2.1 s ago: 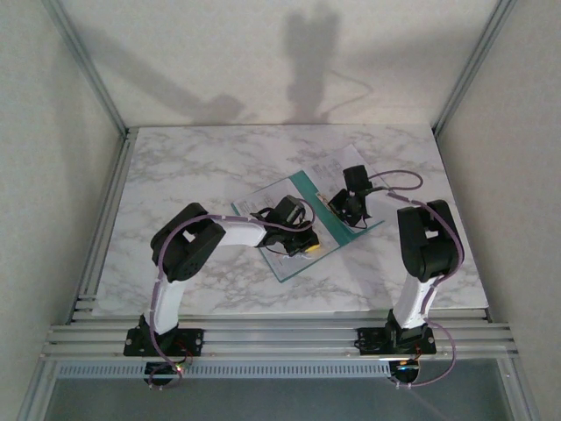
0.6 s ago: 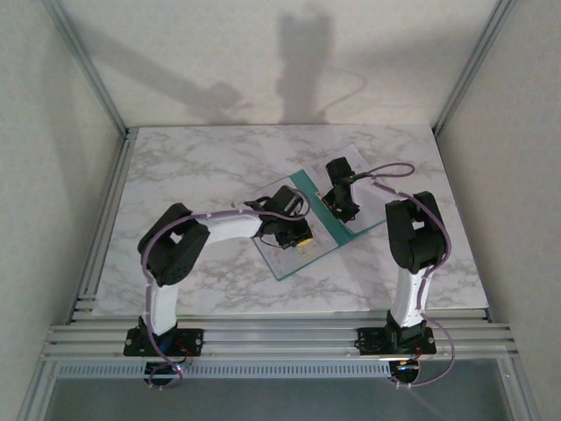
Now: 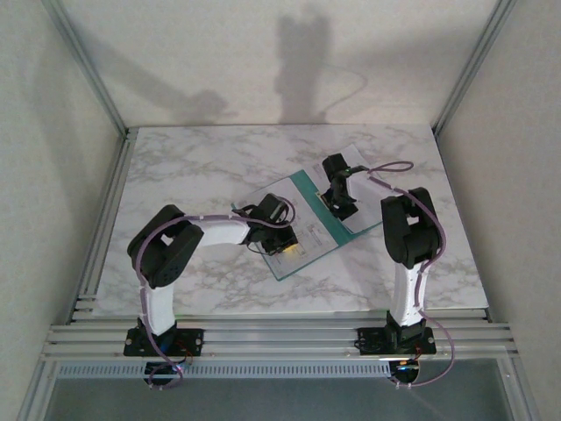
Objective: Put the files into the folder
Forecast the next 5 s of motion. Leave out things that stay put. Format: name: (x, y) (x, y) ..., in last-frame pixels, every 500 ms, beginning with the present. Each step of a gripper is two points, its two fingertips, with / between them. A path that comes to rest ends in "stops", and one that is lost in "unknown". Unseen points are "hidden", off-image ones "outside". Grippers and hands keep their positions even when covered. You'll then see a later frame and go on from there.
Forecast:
robot's right gripper: (336, 217)/(336, 217) (335, 218)/(335, 218) (331, 215)/(331, 215) (330, 214)/(330, 214) (330, 211)/(330, 211) (327, 217)/(327, 217) (326, 210)/(326, 210) (309, 184)/(315, 188) (302, 173)/(304, 173) stops

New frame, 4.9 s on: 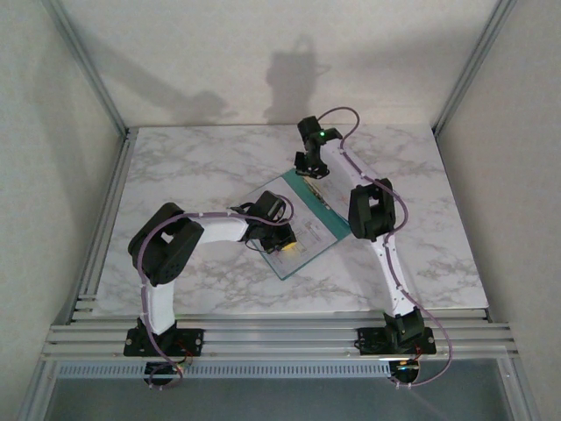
robot's right gripper: (303, 174)/(306, 175) (304, 178)/(307, 178) (307, 176)/(309, 176) (331, 200)/(334, 201) (329, 193)/(336, 202) (325, 196)/(329, 203) (326, 196)/(327, 198) (326, 196)/(326, 196) (332, 202)/(332, 202) stops

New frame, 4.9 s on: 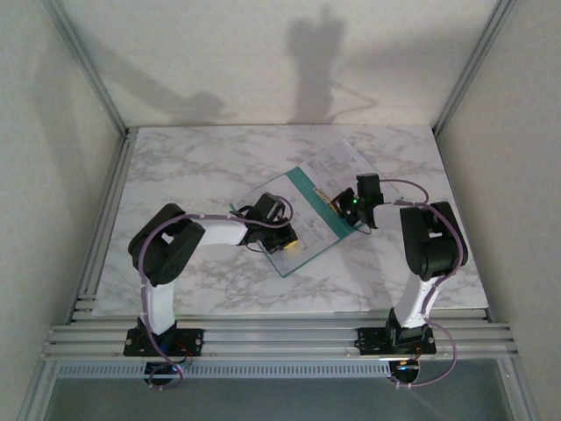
teal folder with printed sheets: (314, 206) (314, 206) (313, 206) (313, 205) (312, 206) (311, 207) (309, 209) (308, 210) (307, 210) stops
robot's left gripper: (293, 242)/(294, 241) (293, 241)/(294, 241) (293, 241)/(294, 240) (293, 241)/(294, 240) (293, 241)/(294, 240) (293, 241)/(293, 240) (286, 244)/(287, 243) (285, 244)/(286, 244) (283, 246)/(284, 246) stops
robot's right gripper: (334, 205)/(334, 205) (334, 205)/(334, 205) (333, 206)/(333, 206) (333, 206)/(333, 206) (334, 208)/(334, 208) (334, 209)/(334, 209) (330, 213)/(330, 213) (329, 214)/(329, 214) (327, 216)/(327, 216) stops

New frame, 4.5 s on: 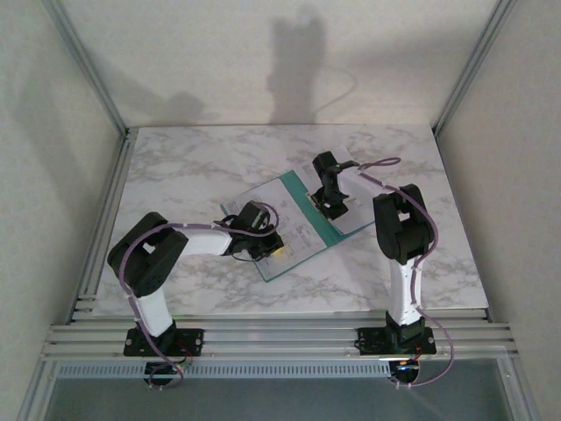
robot's left gripper: (280, 247)/(280, 247) (280, 247)/(280, 246) (280, 247)/(280, 247) (280, 247)/(280, 247) (280, 247)/(280, 246) (280, 247)/(280, 246) (277, 245)/(278, 244) (294, 197)/(300, 194) (299, 201)/(305, 197) (302, 204)/(307, 201) (303, 205)/(306, 203)

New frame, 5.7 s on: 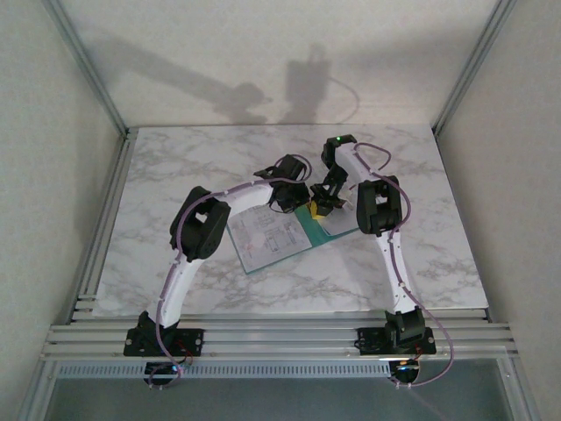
robot's right gripper: (315, 219)/(315, 219) (315, 209)/(315, 210) (313, 194)/(315, 197) (316, 209)/(316, 210) (313, 207)/(313, 207) (313, 208)/(313, 208) (313, 209)/(313, 209) (312, 212)/(312, 212) stops

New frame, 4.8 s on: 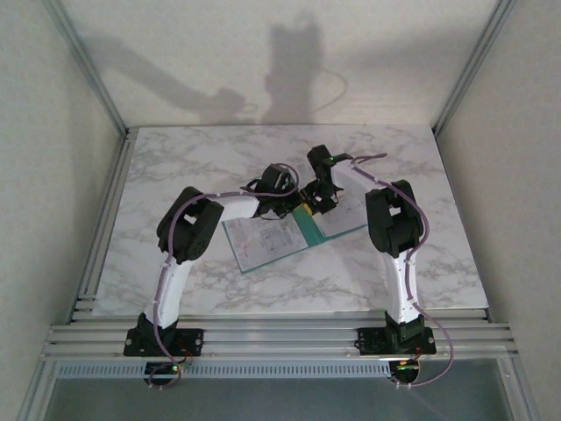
teal folder with printed sheets: (303, 210) (296, 217) (290, 218) (290, 218) (290, 218) (290, 218) (289, 218) (286, 218) stops
robot's left gripper: (302, 204)/(302, 204) (297, 208)/(302, 205) (286, 209)/(298, 202) (220, 237)/(230, 227) (209, 254)/(221, 244) (215, 261)/(228, 251) (215, 261)/(229, 251) (213, 267)/(228, 259) (210, 267)/(226, 258) (211, 270)/(228, 261) (208, 272)/(225, 262)
robot's right gripper: (309, 212)/(309, 212) (308, 209)/(310, 210) (310, 230)/(312, 232) (299, 248)/(300, 248) (303, 251)/(303, 252) (300, 252)/(300, 252) (300, 252)/(300, 252) (298, 253)/(298, 253) stops

